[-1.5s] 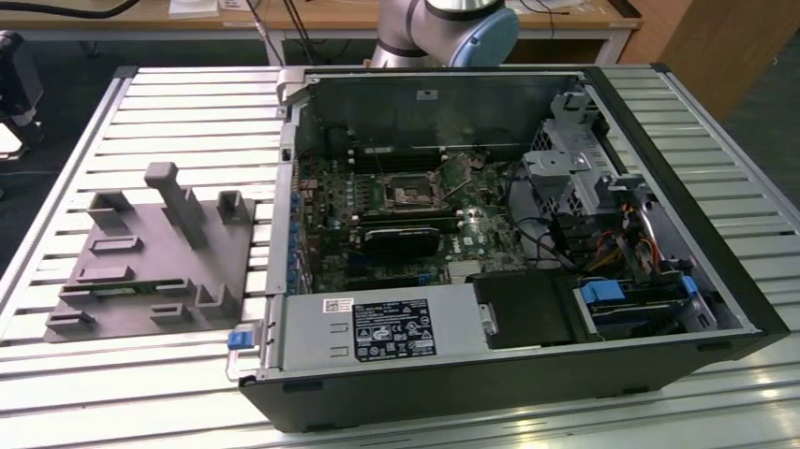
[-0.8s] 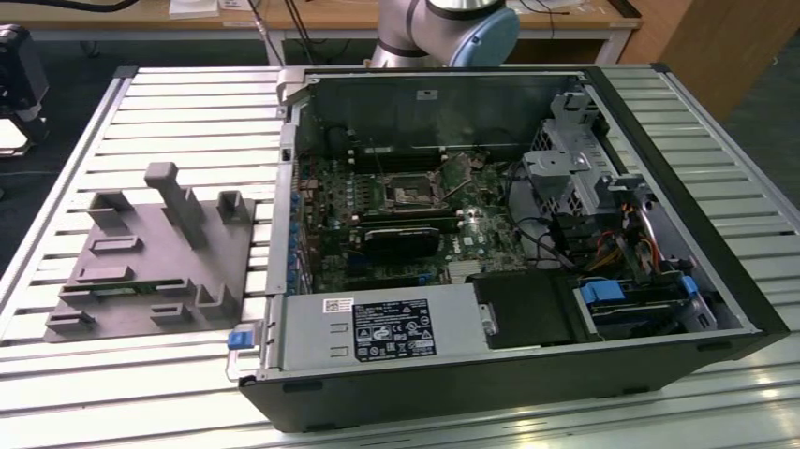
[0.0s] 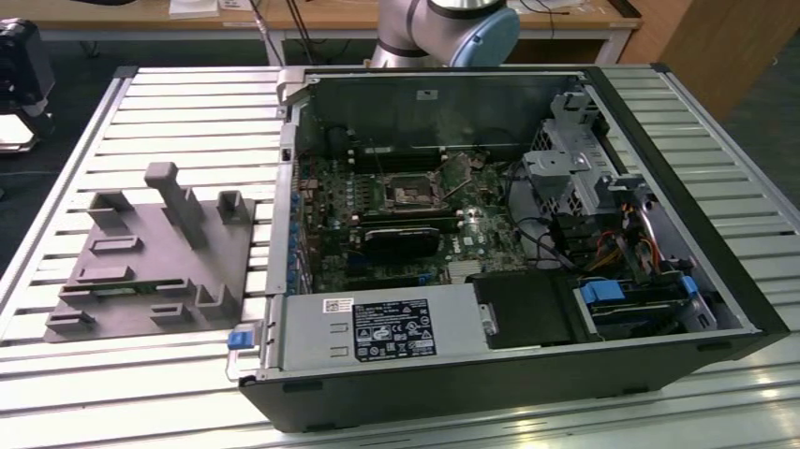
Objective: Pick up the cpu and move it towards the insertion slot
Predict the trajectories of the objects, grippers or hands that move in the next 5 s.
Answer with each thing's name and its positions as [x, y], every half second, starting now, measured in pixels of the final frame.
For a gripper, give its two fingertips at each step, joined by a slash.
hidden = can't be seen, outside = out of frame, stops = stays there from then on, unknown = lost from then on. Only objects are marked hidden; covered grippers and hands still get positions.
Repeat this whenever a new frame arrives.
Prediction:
square silver CPU: [8, 133] [12, 130] [17, 126] [22, 122] [28, 118] [40, 116] [51, 114] [64, 112] [79, 111] [95, 110] [111, 108]
gripper: [44, 137]/outside [56, 136]/[3, 138] [69, 134]/[16, 136] [70, 128]/[16, 130] [67, 121]/[12, 122] [75, 119]/[20, 120] [89, 117]/[35, 119] [104, 116]/[49, 117] [119, 115]/[65, 116] [133, 114]/[79, 115] [147, 114]/[93, 114]

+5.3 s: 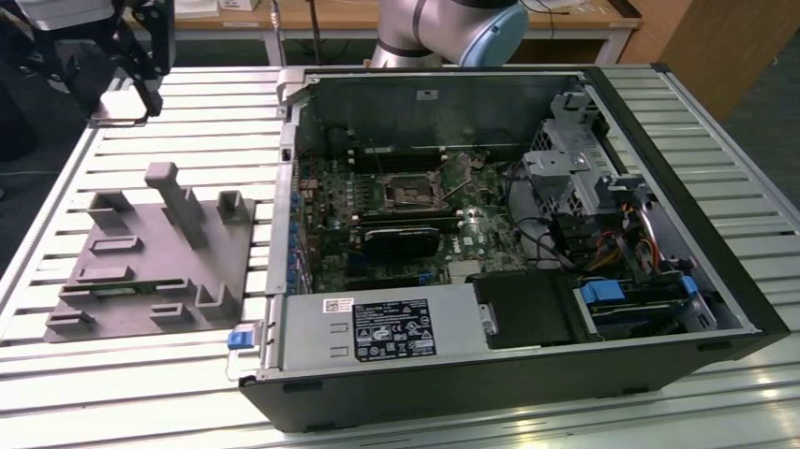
square silver CPU: [120, 107] [142, 107] [165, 106] [187, 106] [210, 105] [231, 104] [254, 102] [277, 101] [299, 98] [316, 95] [333, 93]
gripper: [156, 114]/[102, 114] [172, 113]/[119, 113] [193, 113]/[141, 113] [215, 112]/[164, 112] [239, 112]/[188, 112] [261, 111]/[210, 111] [281, 110]/[232, 109] [303, 108]/[254, 107] [325, 105]/[277, 105] [341, 102]/[294, 102] [357, 101]/[310, 100]

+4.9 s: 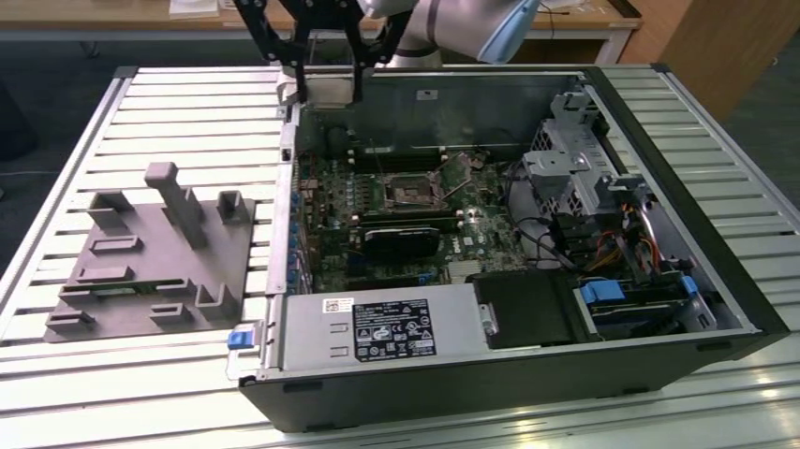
square silver CPU: [330, 94] [344, 92] [359, 91] [371, 89] [380, 86] [389, 83] [398, 80] [405, 76] [407, 71] [409, 67] [410, 63]
gripper: [354, 101]/[307, 100] [369, 100]/[323, 100] [383, 100]/[338, 99] [394, 98]/[349, 97] [399, 93]/[355, 93] [410, 89]/[367, 90] [421, 86]/[378, 88] [426, 83]/[384, 84] [428, 78]/[387, 79] [430, 74]/[389, 75] [431, 69]/[391, 70]

